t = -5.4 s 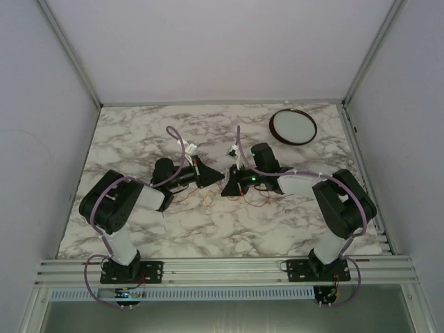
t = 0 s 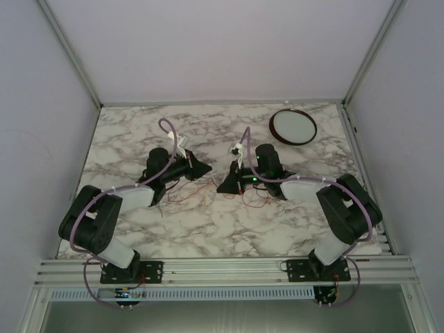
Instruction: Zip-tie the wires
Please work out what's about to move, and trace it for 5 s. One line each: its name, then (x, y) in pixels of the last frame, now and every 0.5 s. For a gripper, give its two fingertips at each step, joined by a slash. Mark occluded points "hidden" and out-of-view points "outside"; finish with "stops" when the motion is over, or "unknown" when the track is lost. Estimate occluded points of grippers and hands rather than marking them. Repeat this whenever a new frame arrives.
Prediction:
bundle of thin colored wires: (218, 191) (219, 192) (220, 192) (221, 192) (221, 192) (222, 192) (223, 192) (224, 192) stops
white zip tie: (214, 177) (214, 178) (215, 178) (215, 179) (216, 180) (217, 180) (217, 181) (218, 182) stops
robot's left gripper: (211, 166)/(211, 167) (210, 172)/(210, 172) (210, 170)/(211, 171) (216, 170)/(216, 170) (217, 174)/(217, 175) (217, 173)/(217, 173) (217, 175)/(217, 175) (217, 178)/(217, 178) (218, 178)/(218, 178) (220, 181)/(220, 181) (221, 182)/(221, 182)
robot's right gripper: (216, 191)/(216, 191) (215, 190)/(215, 189) (215, 189)/(215, 189) (214, 182)/(214, 182) (219, 179)/(219, 179) (219, 178)/(219, 178) (219, 175)/(219, 174) (219, 176)/(219, 176) (218, 178)/(218, 178) (216, 178)/(216, 178) (214, 175)/(215, 175)

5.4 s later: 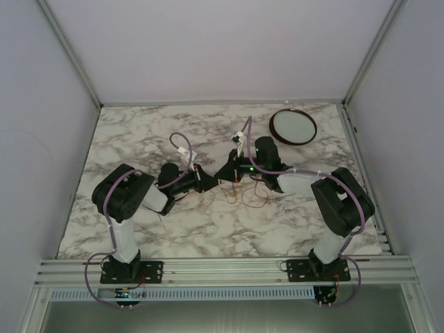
bundle of thin colored wires: (228, 192) (227, 193) (227, 194) (227, 195) (227, 196) (227, 197) (227, 198) (227, 198) stops
robot's left gripper: (221, 181)/(221, 181) (219, 172)/(219, 172) (212, 175)/(212, 175) (211, 175)/(211, 175) (211, 176)/(211, 176) (211, 179)/(211, 179) (209, 184)/(210, 184) (210, 185)/(211, 185) (212, 187)/(212, 187) (213, 184)/(213, 184) (213, 179)/(214, 179)
robot's right gripper: (214, 176)/(214, 176) (217, 197)/(217, 197) (217, 202)/(217, 202) (215, 206)/(215, 206) (213, 207)/(213, 207) (212, 203)/(213, 203) (211, 196)/(211, 196) (211, 197)/(211, 197) (211, 197)/(211, 197) (215, 205)/(215, 205) (215, 209)/(215, 209)

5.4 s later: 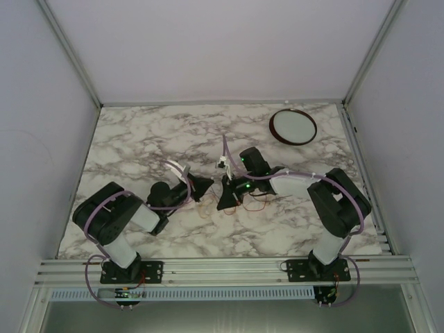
white zip tie: (215, 189) (216, 188) (217, 187) (218, 186) (219, 184) (220, 183) (221, 182) (222, 181) (223, 180) stops
robot's left gripper: (213, 179)/(213, 179) (208, 174)/(208, 174) (214, 182)/(214, 182) (218, 186)/(218, 186) (217, 184)/(217, 184) (216, 180)/(217, 181) (218, 180)/(218, 180) stops
robot's right gripper: (217, 208)/(217, 208) (218, 196)/(218, 196) (216, 190)/(216, 190) (218, 183)/(218, 183) (217, 180)/(217, 180) (220, 189)/(220, 189) (220, 190)/(220, 190) (219, 190)/(219, 190) (221, 189)/(221, 189) (220, 184)/(220, 184) (219, 183)/(219, 183)

